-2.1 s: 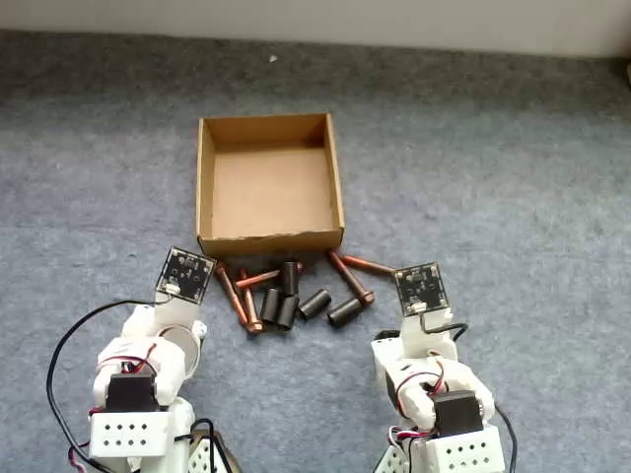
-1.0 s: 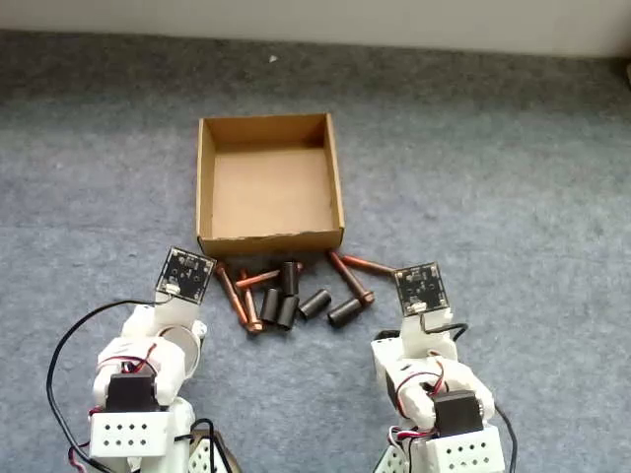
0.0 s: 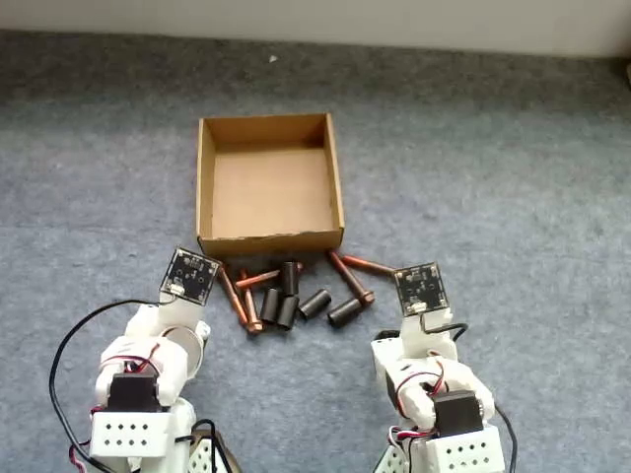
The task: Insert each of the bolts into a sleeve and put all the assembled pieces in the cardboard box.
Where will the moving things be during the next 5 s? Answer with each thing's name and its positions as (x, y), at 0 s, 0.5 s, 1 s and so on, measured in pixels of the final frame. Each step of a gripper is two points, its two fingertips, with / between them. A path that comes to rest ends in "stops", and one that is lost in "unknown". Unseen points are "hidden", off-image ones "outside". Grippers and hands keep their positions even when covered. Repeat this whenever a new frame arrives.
left gripper: (172, 316)/(181, 319) (146, 318)/(157, 319) (131, 319)/(142, 319) (131, 319)/(142, 319) (132, 319)/(143, 320) (133, 319)/(144, 320) (133, 319)/(144, 320) (133, 319)/(144, 320) (125, 264)/(150, 272) (163, 274)/(193, 279) (196, 282)/(229, 284)
right gripper: (397, 332)/(408, 330) (409, 303)/(420, 301) (399, 289)/(417, 286) (358, 296)/(387, 300) (337, 301)/(366, 313) (336, 305)/(360, 318) (348, 307)/(366, 317) (389, 299)/(409, 306) (417, 297)/(437, 306) (419, 294)/(438, 304) (420, 292)/(440, 303)

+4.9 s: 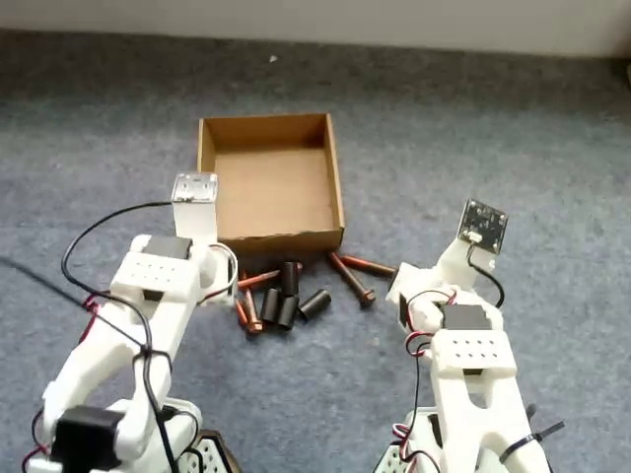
black sleeve: hidden hidden hidden hidden (333, 269) (264, 297) (273, 284) hidden (288, 284) (301, 278) (308, 266)
copper bolt: (230, 293) (230, 293) (228, 292) (217, 263) (209, 218) (209, 197) (259, 228) (271, 248) (282, 267) (301, 270) (308, 258)
left gripper: (193, 282)/(227, 284) (208, 280)/(237, 282) (219, 277)/(234, 279) (210, 251)/(225, 253) (201, 212)/(218, 212) (198, 194)/(222, 189) (248, 226)/(273, 227) (260, 243)/(285, 247) (238, 253)/(284, 269) (178, 266)/(222, 273) (133, 298)/(173, 298)
right gripper: (420, 292)/(440, 303) (420, 292)/(440, 303) (418, 294)/(438, 304) (386, 284)/(407, 288) (320, 272)/(343, 266) (253, 303)/(273, 285) (262, 287)/(282, 270) (263, 287)/(284, 269) (275, 281)/(296, 263) (288, 271)/(314, 257) (292, 259)/(321, 249)

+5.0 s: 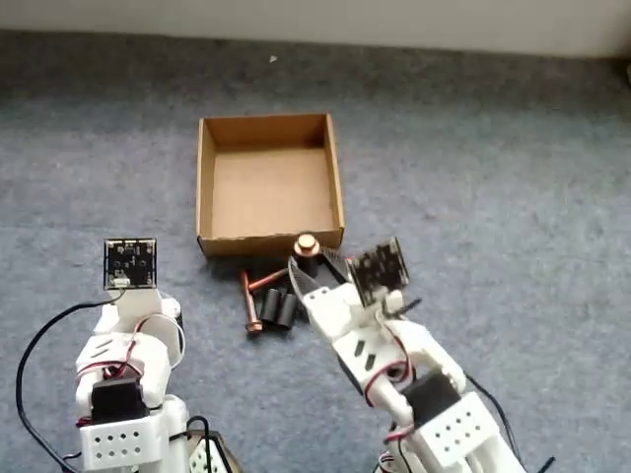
black sleeve: (308, 265) (302, 211) hidden (321, 212) (321, 212) hidden hidden (321, 212) (321, 212) (321, 212) hidden
copper bolt: (308, 257) (305, 203) (312, 202) (319, 203) (321, 203) (321, 203) (321, 203) (321, 203) (321, 203) (321, 203) hidden
black sleeve: hidden (314, 305) (314, 305) (314, 305) (315, 305) (320, 305) (330, 303) hidden hidden hidden hidden
black sleeve: (297, 280) (297, 280) (297, 280) (297, 280) (297, 280) hidden (295, 280) (295, 280) (295, 280) (300, 281) (314, 283)
left gripper: (132, 301)/(172, 301) (133, 304)/(173, 304) (133, 304)/(173, 304) (133, 304)/(173, 304) (133, 304)/(173, 304) (134, 303)/(173, 303) (141, 295)/(178, 297) (171, 277)/(206, 287) (227, 263)/(257, 284) (268, 256)/(292, 278) (282, 255)/(302, 275)
right gripper: (292, 258)/(320, 248) (291, 203)/(318, 198) (297, 198)/(326, 194) (311, 260)/(343, 260) (309, 297)/(340, 303) (309, 299)/(334, 307) (341, 285)/(361, 292) (399, 259)/(419, 267) (408, 253)/(428, 263) stops

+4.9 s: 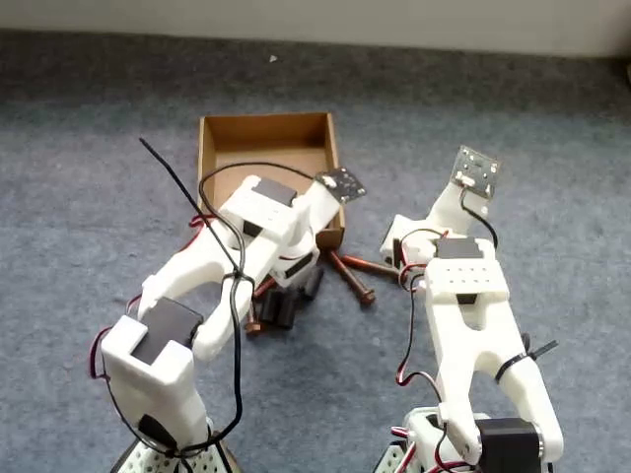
copper bolt: (282, 275) (284, 273) hidden hidden hidden hidden (261, 221) (278, 233) (287, 245) (297, 254) (310, 259)
left gripper: (280, 256)/(301, 277) (288, 253)/(304, 270) (291, 251)/(302, 263) (262, 246)/(275, 256) (232, 225)/(248, 231) (239, 215)/(261, 215) (252, 213)/(277, 213) (269, 223)/(293, 228) (277, 233)/(302, 240) (272, 242)/(296, 250) (212, 244)/(241, 248)
right gripper: (410, 252)/(430, 262) (410, 252)/(430, 262) (410, 252)/(430, 262) (404, 255)/(424, 264) (367, 270)/(389, 273) (315, 281)/(338, 272) (283, 287)/(305, 270) (282, 285)/(304, 268) (283, 285)/(305, 268) (286, 283)/(309, 267) (298, 271)/(322, 259)

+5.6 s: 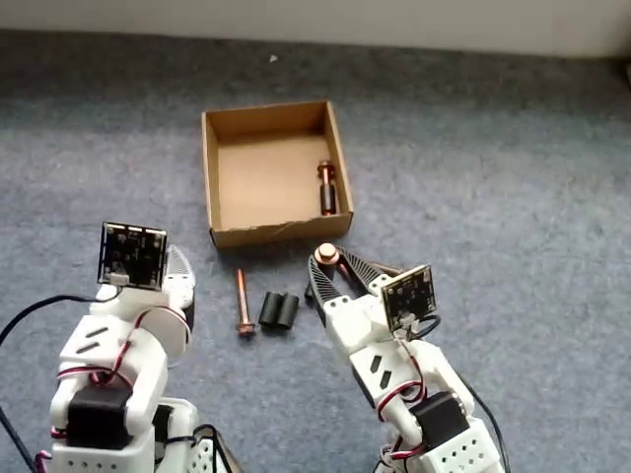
black sleeve: (326, 270) (310, 223) (296, 186) (295, 191) (293, 196) (289, 197) (283, 195) stops
copper bolt: (326, 264) (309, 218) (296, 183) (294, 190) (292, 197) (288, 200) (281, 199) stops
left gripper: (141, 246)/(174, 245) (139, 274)/(171, 274) (138, 296)/(169, 298) (138, 296)/(169, 298) (138, 296)/(169, 298) (138, 296)/(169, 298) (139, 297)/(169, 298) (139, 297)/(170, 299) (139, 297)/(170, 299) (140, 287)/(171, 290) (155, 275)/(184, 280)
right gripper: (312, 258)/(338, 248) (295, 213)/(322, 205) (284, 181)/(313, 174) (297, 197)/(328, 190) (310, 214)/(344, 206) (315, 240)/(349, 236) (315, 272)/(346, 274) (306, 279)/(331, 283) (320, 266)/(342, 269) (376, 250)/(395, 257) (432, 236)/(451, 247)

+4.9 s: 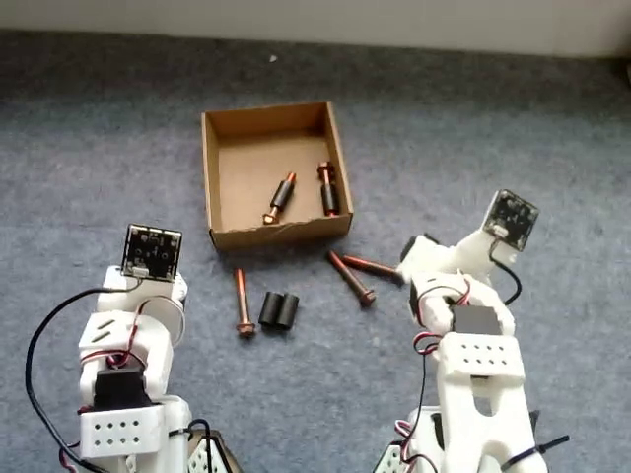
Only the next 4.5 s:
black sleeve: hidden hidden hidden hidden hidden hidden hidden (445, 221) (384, 230) (313, 267)
copper bolt: (351, 278) (351, 278) (351, 278) (351, 278) hidden hidden hidden hidden (218, 251) (219, 240)
left gripper: (141, 279)/(173, 282) (201, 273)/(223, 285) (264, 270)/(275, 292) (327, 267)/(328, 298) (345, 270)/(343, 300) (358, 276)/(352, 298) (357, 277)/(351, 291) (311, 261)/(313, 276) (236, 238)/(253, 250) (211, 227)/(236, 230)
right gripper: (423, 238)/(442, 249) (449, 239)/(467, 251) (472, 244)/(489, 257) (494, 248)/(510, 262) (496, 247)/(512, 260) (497, 245)/(513, 259) (497, 245)/(513, 259) (461, 228)/(482, 238) (369, 226)/(395, 227) (298, 268)/(324, 259)

